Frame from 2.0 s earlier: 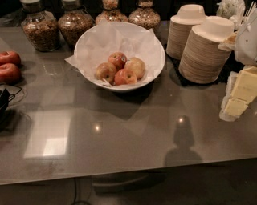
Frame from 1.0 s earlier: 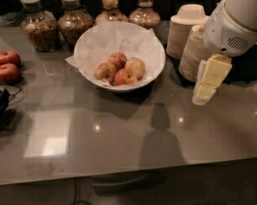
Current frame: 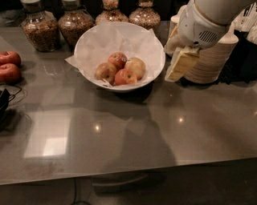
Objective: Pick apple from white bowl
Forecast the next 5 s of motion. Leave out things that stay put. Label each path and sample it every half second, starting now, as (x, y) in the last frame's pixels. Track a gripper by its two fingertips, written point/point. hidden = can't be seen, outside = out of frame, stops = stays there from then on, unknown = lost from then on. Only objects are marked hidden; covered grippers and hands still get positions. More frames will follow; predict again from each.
robot gripper: (169, 79)/(165, 50) (172, 85)/(168, 41) (175, 90)/(171, 31) (168, 85)/(171, 30) (160, 78)/(167, 32) (153, 73)/(160, 35) (150, 74)/(156, 35) (147, 76)/(151, 37) (145, 70)/(149, 31) (143, 63)/(146, 24) (142, 57)/(144, 22)

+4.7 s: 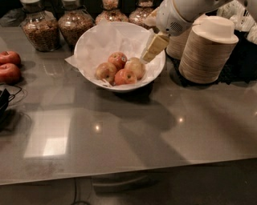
robot gripper: (143, 61)/(145, 22) (141, 56)/(143, 23) (140, 56)/(142, 26) (139, 60)/(142, 32) (138, 64)/(141, 37) (137, 66)/(141, 39) (140, 73)/(140, 45) (143, 80)/(136, 51) (145, 80)/(131, 50) (143, 70)/(125, 35) (147, 69)/(125, 25)

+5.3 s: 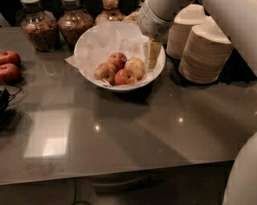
robot gripper: (149, 70)/(124, 20) (143, 65)/(126, 26) (136, 60)/(129, 32) (141, 64)/(134, 32) (146, 67)/(135, 29) (148, 68)/(134, 29) (145, 68)/(133, 35) (148, 73)/(134, 41) (151, 73)/(134, 48) (151, 73)/(133, 46) (148, 74)/(129, 41)

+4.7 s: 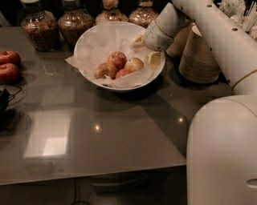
robot gripper: (151, 73)/(132, 46) (146, 75)/(128, 39) (146, 75)/(129, 35) (146, 74)/(130, 32) (145, 73)/(130, 30) (141, 71)/(129, 30) (137, 68)/(129, 38) (137, 67)/(130, 42) (143, 73)/(132, 43) (148, 76)/(133, 45) (148, 74)/(133, 45)

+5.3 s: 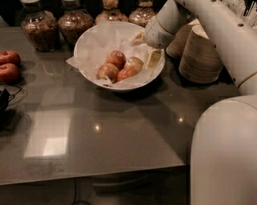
yellowish apple: (134, 67) (134, 67) (133, 66) (133, 66) (132, 65) (132, 65) (132, 64) (130, 63) (124, 60) (120, 59) (118, 58)
red apple with sticker: (116, 60) (116, 60) (116, 60) (115, 60) (115, 59) (114, 59) (114, 58) (112, 58) (108, 57) (106, 57) (109, 60)
white paper-lined bowl: (120, 56) (120, 56) (120, 56) (120, 56) (120, 56) (120, 56) (119, 55) (119, 55) (117, 56) (115, 57) (114, 57)
robot gripper: (147, 72)/(132, 44) (147, 72)/(130, 46) (147, 72)/(127, 49) (147, 72)/(127, 51) (145, 72)/(128, 54) (144, 72)/(129, 56) (143, 72)/(129, 56) (141, 71)/(127, 55) (135, 69)/(121, 51) (130, 67)/(116, 48) (129, 66)/(114, 46)

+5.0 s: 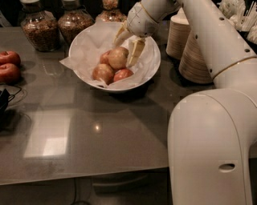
yellowish apple: (118, 58) (121, 56) (120, 54) (119, 52) (122, 54) (125, 58) (129, 62) stops
red apple: (123, 78) (124, 78) (126, 76) (128, 73) stops
robot gripper: (129, 66)/(114, 46) (131, 59)/(120, 43) (128, 52)/(123, 42) (126, 46)/(123, 43) (126, 47)/(123, 44) (135, 54)/(119, 29) (143, 62)/(115, 13) (138, 64)/(115, 18) (132, 66)/(114, 22) (123, 51)/(113, 31) (120, 39)/(117, 36)

